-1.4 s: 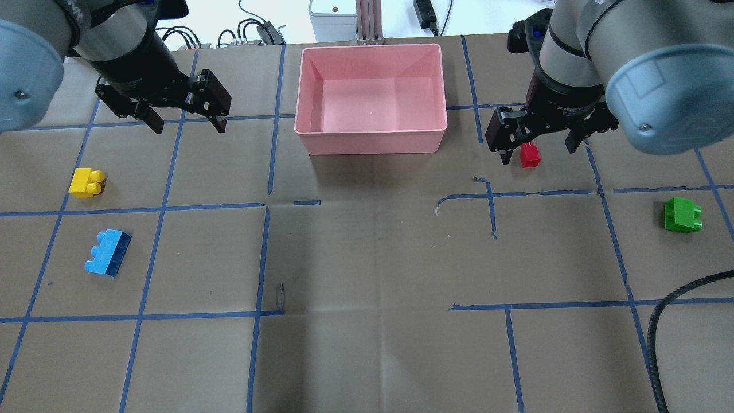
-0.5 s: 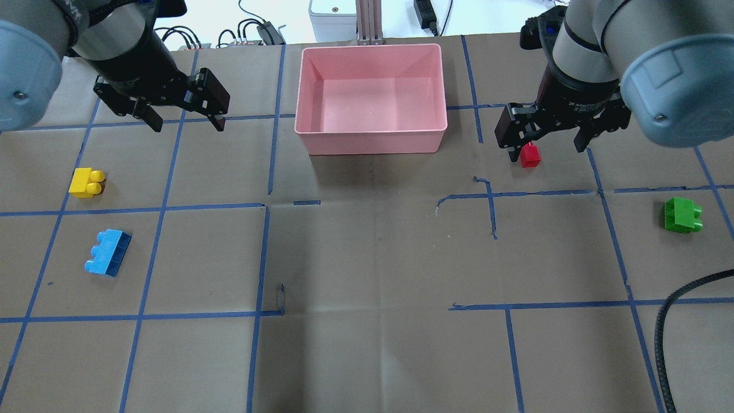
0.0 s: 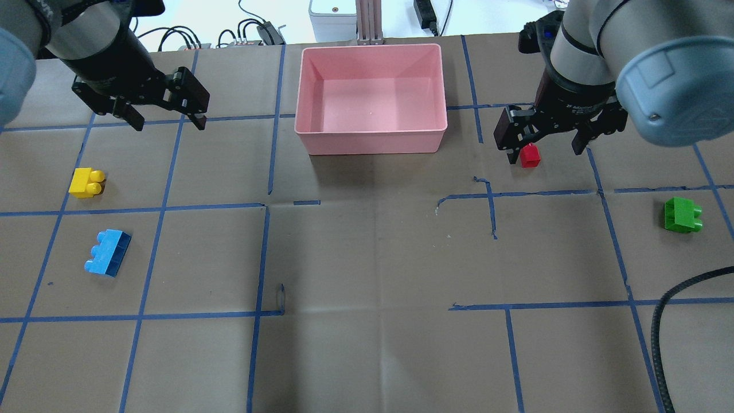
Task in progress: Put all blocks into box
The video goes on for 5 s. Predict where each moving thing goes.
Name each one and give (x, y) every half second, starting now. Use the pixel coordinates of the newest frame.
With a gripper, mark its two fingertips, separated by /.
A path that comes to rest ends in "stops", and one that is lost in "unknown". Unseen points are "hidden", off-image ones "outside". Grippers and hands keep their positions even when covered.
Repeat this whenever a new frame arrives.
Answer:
blue block: (108, 252) (108, 252) (108, 252) (108, 252) (108, 252) (108, 252) (108, 252) (108, 252) (107, 252) (105, 252) (85, 229)
robot's left gripper: (145, 127)/(202, 126) (43, 141)/(95, 145) outside/(8, 193) outside/(32, 211) (33, 218)/(71, 225) (70, 227)/(104, 232) (88, 238)/(120, 243) (95, 245)/(126, 251) (98, 245)/(125, 250) (101, 245)/(122, 248) (81, 223)/(104, 227)
robot's right gripper: (512, 160)/(572, 152) (512, 159)/(571, 152) (524, 163)/(582, 154) (630, 161)/(689, 151) (719, 169)/outside (691, 193)/outside (676, 200)/(720, 200) (670, 205)/(713, 206) (668, 214)/(711, 215) (669, 219)/(710, 221) (673, 220)/(705, 221)

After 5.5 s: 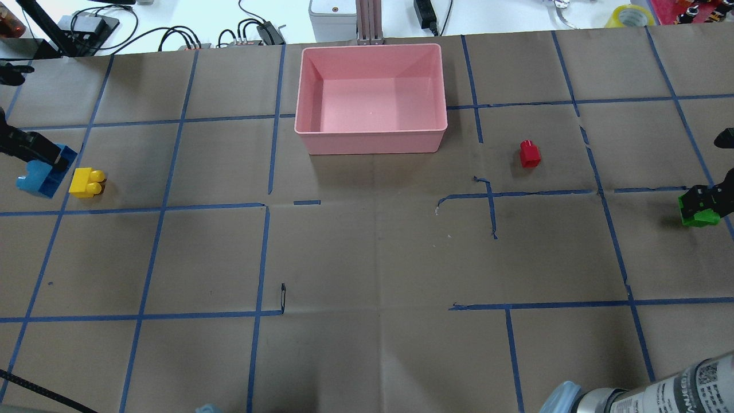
blue block: (46, 170) (100, 101) (214, 56) (301, 74) (331, 105) (345, 120) stops
green block: (700, 209) (710, 156) (591, 89) (469, 57) (414, 61) (398, 119) stops
robot's left gripper: (42, 163)/(68, 167) (89, 96)/(118, 97) (198, 48)/(227, 45) (294, 73)/(321, 68) (308, 86)/(337, 81) (270, 61)/(311, 51) (182, 49)/(224, 40) (75, 79)/(118, 73) (17, 117)/(59, 113) (30, 149)/(69, 149) (55, 169)/(92, 168)
robot's right gripper: (687, 214)/(716, 215) (694, 167)/(726, 163) (587, 98)/(612, 90) (454, 63)/(472, 53) (408, 61)/(424, 48) (404, 65)/(428, 46) (451, 73)/(480, 55) (514, 107)/(556, 96) (516, 140)/(558, 137) (514, 159)/(553, 158) (517, 164)/(546, 162)

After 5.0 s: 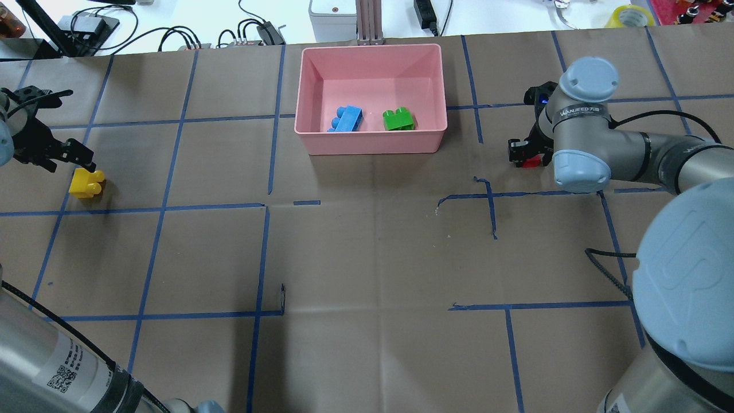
yellow block: (87, 182) (87, 182) (85, 182) (77, 179) (50, 142) (63, 92) (168, 59) (242, 62) (309, 76) (347, 94) (329, 109)
red block: (529, 154) (534, 149) (560, 112) (505, 70) (405, 51) (375, 63) (404, 85) (411, 89) stops
robot's left gripper: (56, 169)/(92, 169) (68, 178)/(103, 177) (71, 184)/(103, 183) (72, 181)/(95, 180) (42, 144)/(67, 145) (52, 94)/(80, 93) (156, 62)/(183, 56) (254, 51)/(281, 43) (321, 74)/(347, 69) (338, 89)/(365, 83) (299, 59)/(340, 50)
robot's right gripper: (517, 164)/(546, 163) (526, 159)/(541, 158) (546, 125)/(564, 124) (499, 79)/(517, 76) (389, 59)/(404, 57) (362, 67)/(388, 64) (365, 61)/(404, 57) (436, 69)/(482, 62) (495, 131)/(552, 119) (500, 178)/(558, 166) (501, 170)/(561, 158)

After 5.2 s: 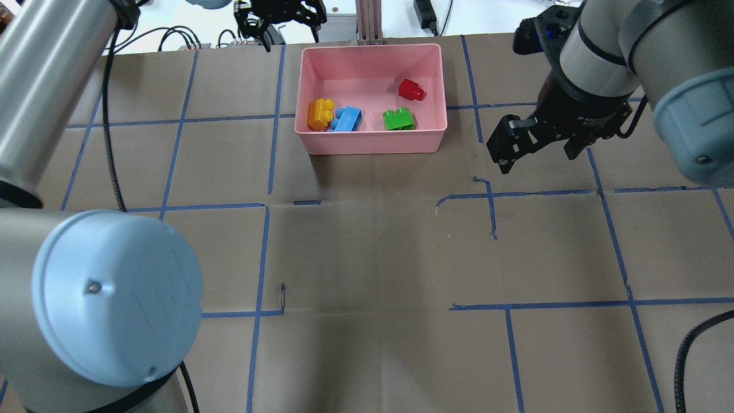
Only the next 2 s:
robot's left gripper: (270, 51)/(313, 42) (205, 84)/(256, 77) (187, 139)/(242, 132) (164, 133)/(220, 128) (164, 123)/(221, 118)

